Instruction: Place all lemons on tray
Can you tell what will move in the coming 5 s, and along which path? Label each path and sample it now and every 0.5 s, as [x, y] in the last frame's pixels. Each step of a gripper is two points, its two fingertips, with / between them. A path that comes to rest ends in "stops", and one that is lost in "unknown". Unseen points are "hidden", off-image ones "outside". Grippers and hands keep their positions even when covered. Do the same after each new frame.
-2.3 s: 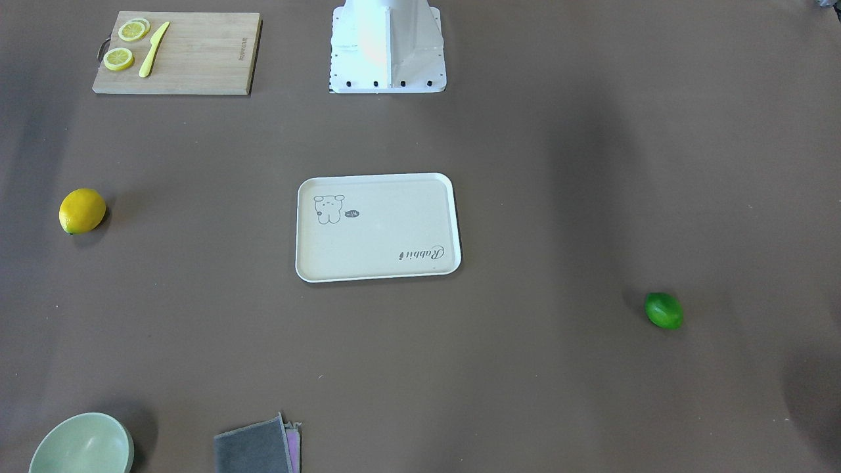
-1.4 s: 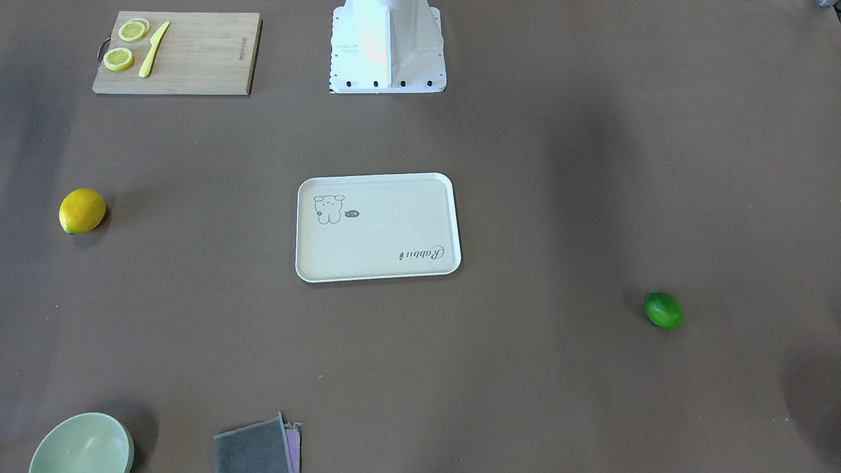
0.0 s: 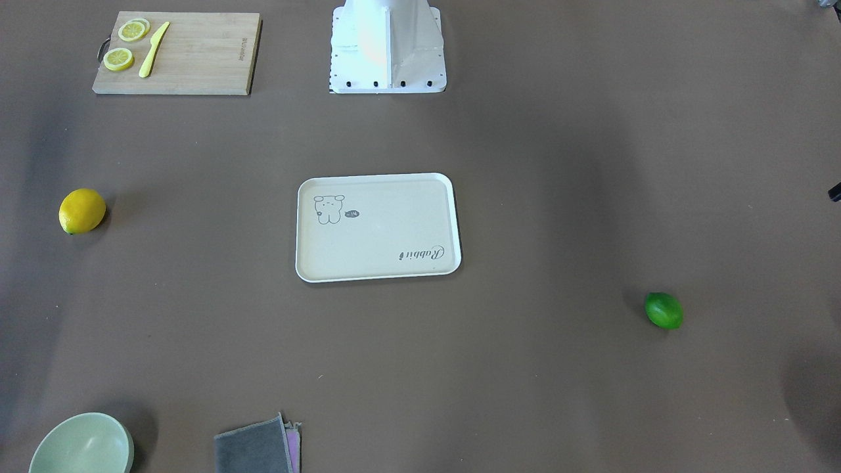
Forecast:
green lime: [664, 310] [664, 310] [664, 310] [664, 310] [664, 310] [636, 305] [606, 299] [575, 292] [494, 261] [426, 237] [397, 229]
robot's left gripper: outside/[831, 200] [801, 276]/[747, 246] [741, 296]/[693, 272] [703, 308]/[655, 289] [690, 314]/[643, 296] [681, 317]/[643, 302] [664, 318]/[631, 305] [586, 294]/[554, 283] [497, 262]/[467, 253] [439, 238]/[409, 229] [435, 229]/[393, 214]
robot's right gripper: outside [41, 237]/outside [64, 242]/[4, 255] [63, 241]/[4, 254] [62, 241]/[1, 254] [61, 241]/[1, 254] [61, 241]/[0, 254] [58, 240]/outside [54, 238]/outside stops

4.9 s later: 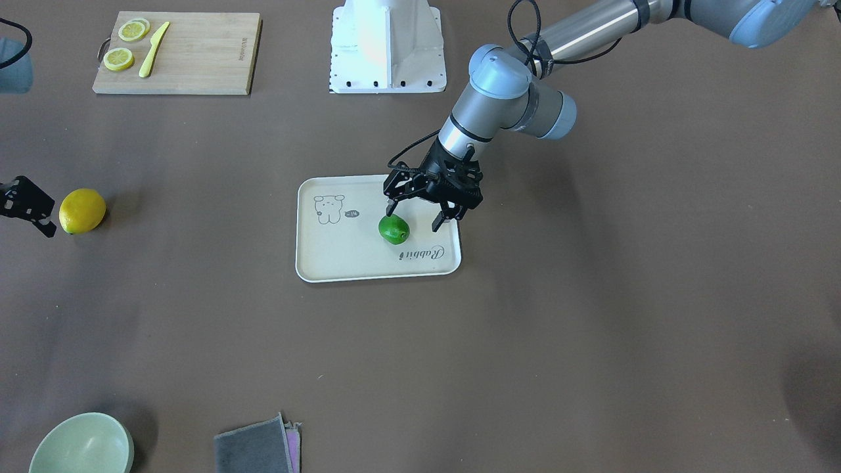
green lime: [394, 229] [414, 230] [424, 225] stops
yellow lemon: [81, 210] [81, 210] [81, 210] [81, 210] [89, 212] [121, 218] [152, 224] [203, 228] [264, 231] [326, 234] [342, 235]
robot's left gripper: [430, 230]/[391, 216] [499, 230]/[454, 212] [545, 238]/[499, 218] [548, 238]/[501, 218] [548, 239]/[502, 219] [549, 239]/[503, 220] [548, 240]/[502, 220] [548, 240]/[502, 221] [547, 240]/[501, 221] [546, 240]/[500, 221] [559, 243]/[512, 223]
robot's right gripper: [51, 234]/outside [43, 227]/outside [44, 208]/outside [79, 214]/[33, 210] [101, 212]/[56, 209] [104, 212]/[73, 211] [146, 221]/[114, 222] [244, 225]/[210, 225] [338, 221]/[306, 221] [360, 223]/[315, 222] [313, 225]/[259, 226]

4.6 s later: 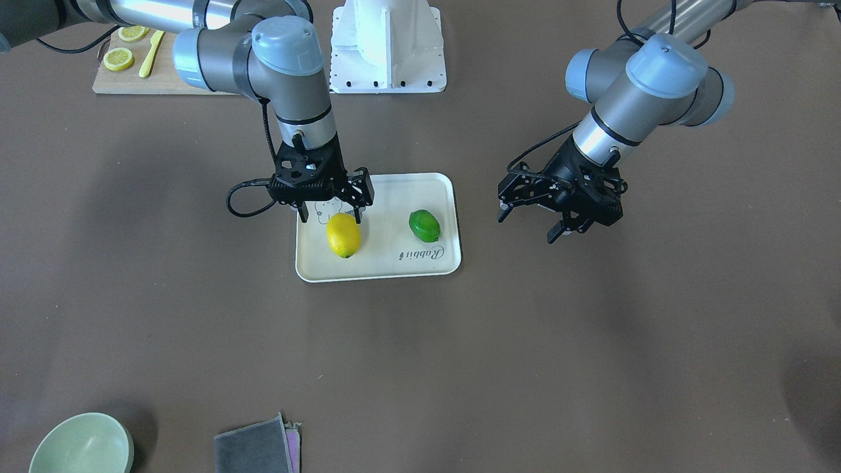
robot's left gripper: [546, 240]/[500, 220] [579, 247]/[531, 226] [714, 260]/[660, 233] outside/[806, 218] outside outside outside outside outside stops
robot's right gripper: [357, 223]/[308, 222] [279, 232]/[222, 235] [83, 240]/[16, 256] outside outside outside outside outside outside outside outside

